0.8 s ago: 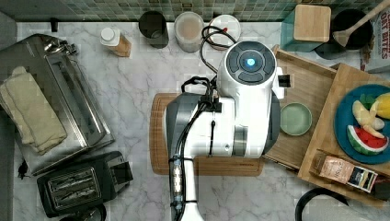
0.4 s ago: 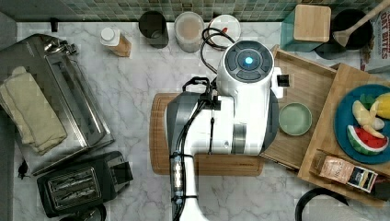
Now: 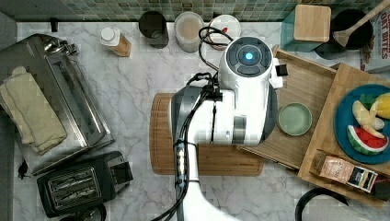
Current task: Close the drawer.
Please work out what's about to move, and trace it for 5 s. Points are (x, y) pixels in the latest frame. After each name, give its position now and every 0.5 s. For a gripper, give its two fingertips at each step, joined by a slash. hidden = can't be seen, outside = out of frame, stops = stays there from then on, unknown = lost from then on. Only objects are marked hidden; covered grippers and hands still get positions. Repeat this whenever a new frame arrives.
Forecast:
wooden drawer: (291, 110) (291, 110) (291, 110) (291, 110) (292, 110) (293, 111) (294, 111) (304, 115) (321, 121) (347, 130) (351, 132)
small green bowl: (295, 119) (295, 119) (295, 119) (295, 119) (296, 119) (296, 119) (297, 120) (306, 123) (311, 126) hidden hidden
gripper: (237, 96)/(232, 93) (234, 86)/(229, 83) (234, 78)/(230, 75) (234, 76)/(230, 74) (232, 87)/(228, 84) (235, 87)/(231, 84) (242, 83)/(238, 81) (251, 90)/(247, 88) (270, 96)/(264, 94) (299, 107)/(294, 105) (304, 108)/(299, 107)

